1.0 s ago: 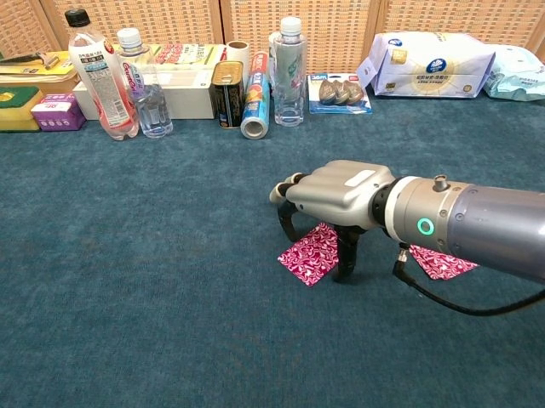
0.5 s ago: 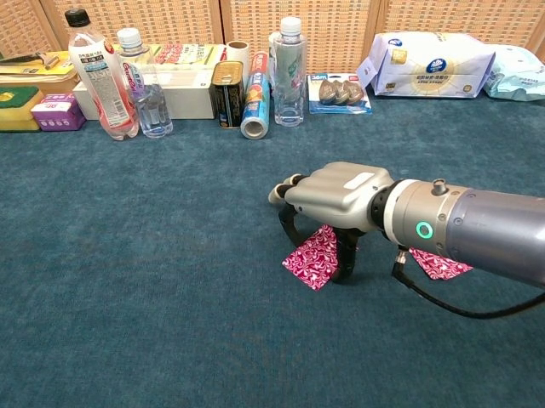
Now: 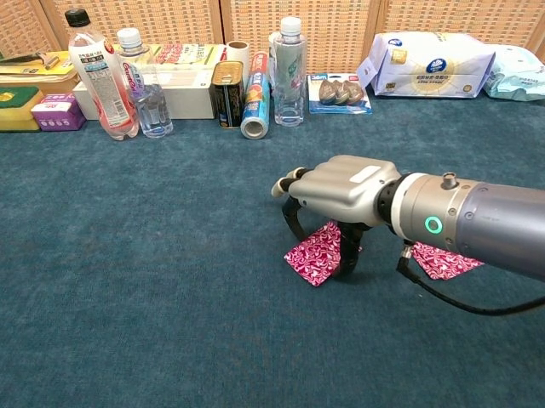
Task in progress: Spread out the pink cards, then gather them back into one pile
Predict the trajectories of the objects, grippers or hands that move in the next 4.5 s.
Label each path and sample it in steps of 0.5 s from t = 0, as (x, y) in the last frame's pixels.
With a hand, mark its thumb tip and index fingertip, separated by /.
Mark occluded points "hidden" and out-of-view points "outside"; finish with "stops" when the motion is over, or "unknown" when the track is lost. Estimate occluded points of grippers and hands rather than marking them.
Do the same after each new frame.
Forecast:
pink patterned card: (323, 252) (358, 233) (415, 212) (444, 225) (454, 237) (459, 243) (453, 245) (450, 250) stops
silver robot hand: (337, 275)/(304, 241) (371, 255)/(338, 219) (427, 234)/(395, 197) (456, 246)/(424, 209) (466, 258)/(434, 221) (470, 263)/(438, 227) (466, 266)/(433, 230) (463, 271)/(429, 233) (466, 259)/(425, 215) (478, 214)/(429, 157)

